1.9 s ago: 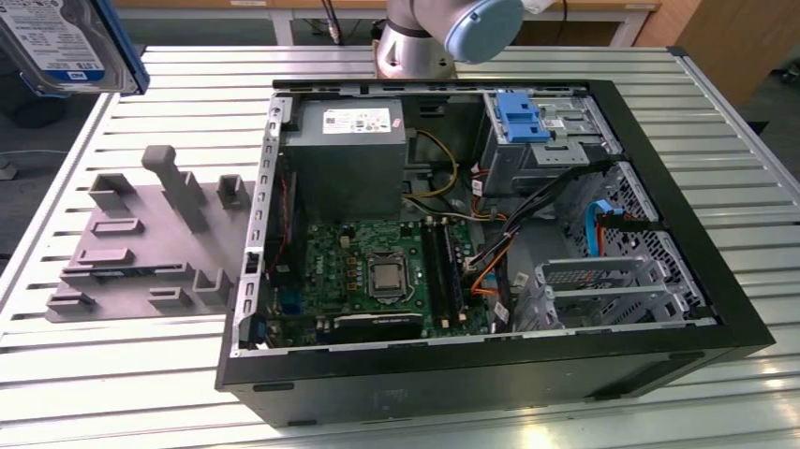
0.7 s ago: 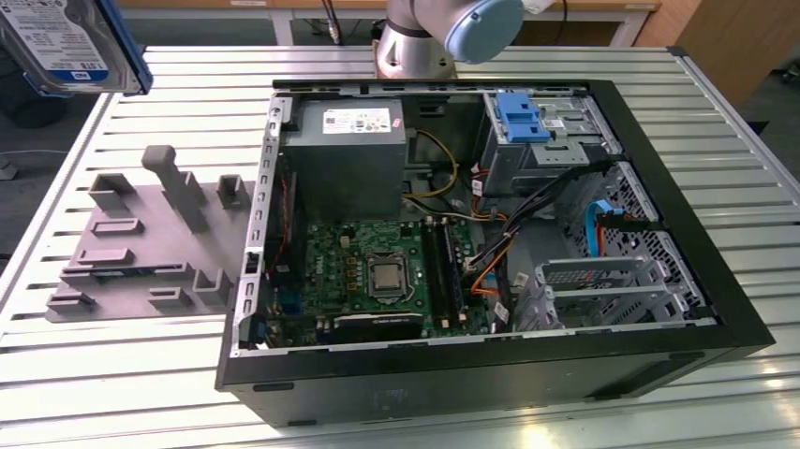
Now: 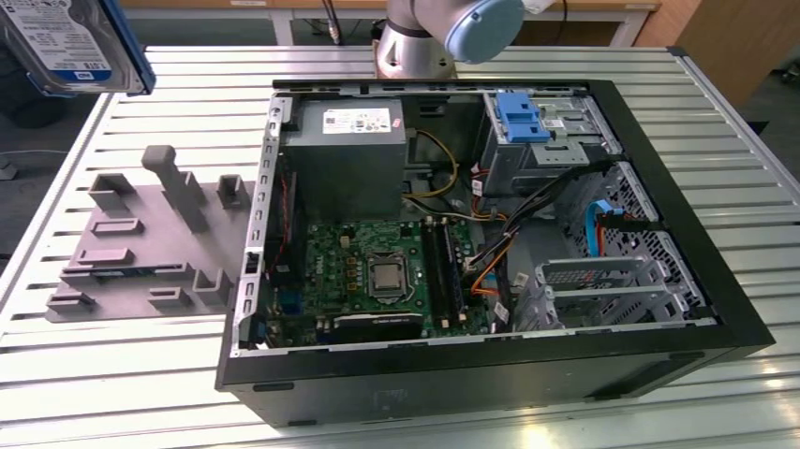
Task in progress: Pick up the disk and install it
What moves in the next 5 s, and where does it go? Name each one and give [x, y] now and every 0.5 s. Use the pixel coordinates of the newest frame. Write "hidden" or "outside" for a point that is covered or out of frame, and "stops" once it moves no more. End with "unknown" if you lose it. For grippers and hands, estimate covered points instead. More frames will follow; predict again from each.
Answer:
hard disk in blue caddy: [69, 31] [73, 31] [77, 31] [80, 31] [83, 31] stops

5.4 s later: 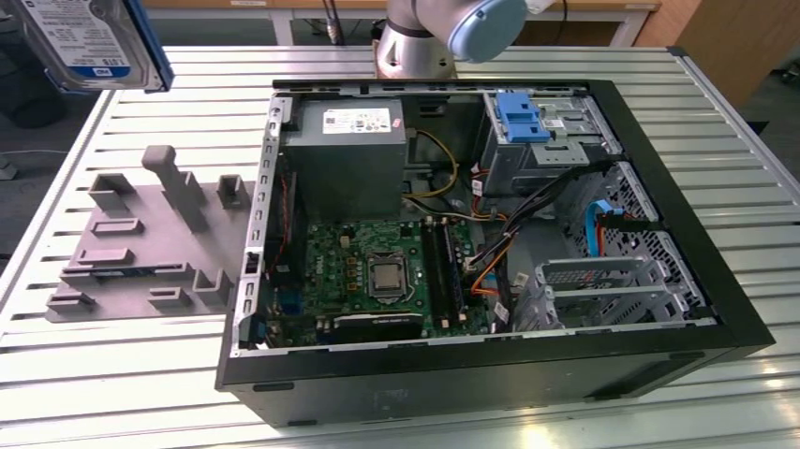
hard disk in blue caddy: [88, 27] [95, 27] [101, 29] [103, 32] [110, 33] [118, 34] [125, 35] [130, 36] [135, 37] [141, 38] [145, 39]

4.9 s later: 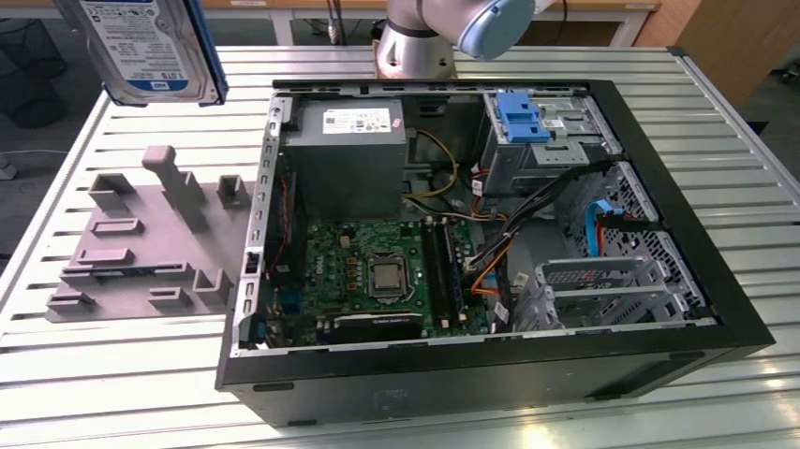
hard disk in blue caddy: [145, 39] [145, 39] [147, 39] [150, 39] [154, 39] [156, 39] [157, 39] stops

